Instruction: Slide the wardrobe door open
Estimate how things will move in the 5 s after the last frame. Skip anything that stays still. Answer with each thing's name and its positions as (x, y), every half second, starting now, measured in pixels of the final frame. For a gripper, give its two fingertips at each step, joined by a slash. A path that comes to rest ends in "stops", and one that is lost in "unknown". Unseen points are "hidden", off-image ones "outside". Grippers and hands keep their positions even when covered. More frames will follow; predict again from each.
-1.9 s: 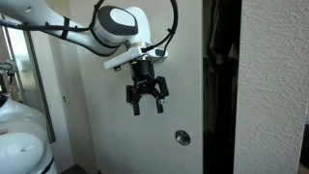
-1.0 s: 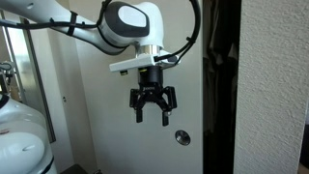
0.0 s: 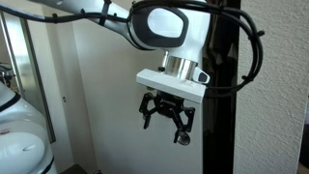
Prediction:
white sliding wardrobe door: (143, 86) (143, 86) (143, 86) (143, 86) (143, 86) (143, 86) (143, 86) (143, 86) (142, 86) (139, 86) (132, 86)
gripper: (175, 139)/(148, 128) (180, 140)/(154, 127) (188, 142)/(163, 128) (188, 143)/(164, 129) (192, 150)/(168, 136) (197, 146)/(174, 134) (203, 139)/(181, 128) (206, 135)/(183, 126) (199, 134)/(177, 126) (194, 133)/(173, 126) (179, 129)/(158, 123)

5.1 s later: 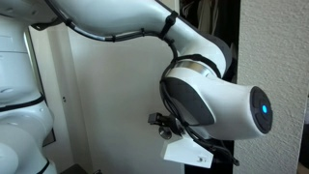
white sliding wardrobe door: (130, 86) (124, 86) (120, 86) (115, 86) (111, 86) (108, 86) (105, 86) (102, 86) stops
gripper: (172, 128)/(152, 123) (156, 127)/(136, 122) (157, 122)/(136, 118) (158, 117)/(139, 114) (150, 117)/(132, 114) (144, 116)/(127, 113) (135, 115)/(117, 113) (130, 113)/(112, 111) (131, 114)/(114, 112) (137, 111)/(120, 110) (136, 111)/(121, 111)

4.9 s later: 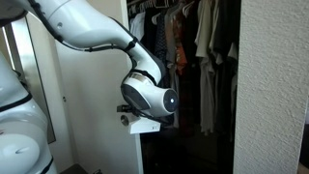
white sliding wardrobe door: (100, 86) (97, 86) (92, 86) (87, 86) (85, 86) (83, 86) (85, 86) stops
gripper: (136, 111)/(121, 111) (132, 110)/(118, 111) (124, 109)/(110, 110) (112, 110)/(99, 111) (110, 111)/(96, 113) (111, 111)/(97, 113) (113, 112)/(99, 114) (116, 109)/(102, 111) (114, 108)/(101, 111) (117, 110)/(103, 112) (122, 115)/(106, 118)

